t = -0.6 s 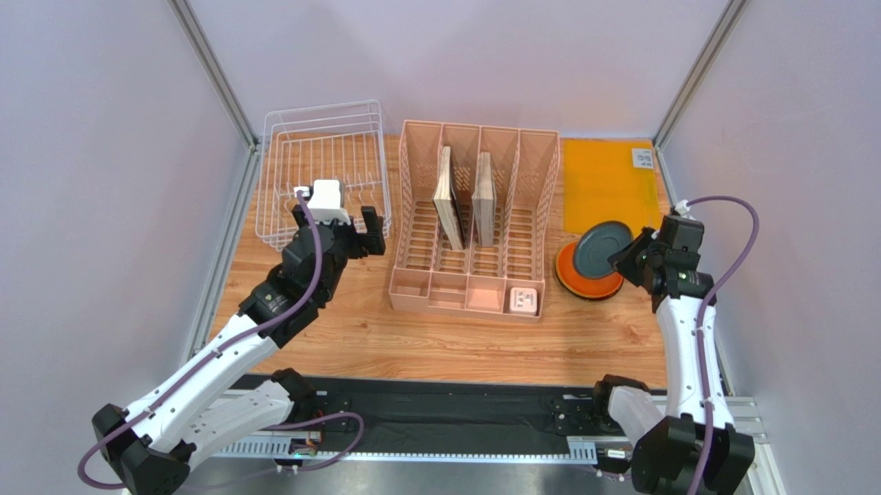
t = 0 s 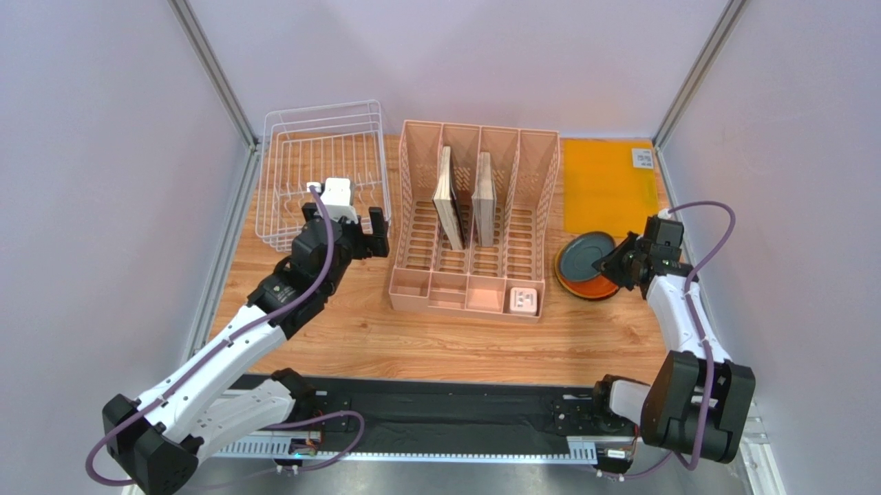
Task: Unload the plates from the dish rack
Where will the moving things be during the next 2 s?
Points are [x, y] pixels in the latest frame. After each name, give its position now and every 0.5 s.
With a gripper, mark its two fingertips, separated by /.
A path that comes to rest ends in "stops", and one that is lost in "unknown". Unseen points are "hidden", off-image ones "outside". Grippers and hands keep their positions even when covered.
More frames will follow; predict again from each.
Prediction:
robot's left gripper: [344, 219]/[386, 222] [359, 224]/[399, 230] [362, 221]/[401, 228] [339, 193]/[382, 198] [297, 173]/[344, 171]
robot's right gripper: [598, 267]/[599, 268] [588, 264]/[603, 279] [593, 254]/[622, 281] [626, 190]/[663, 216] [623, 183]/[659, 209]

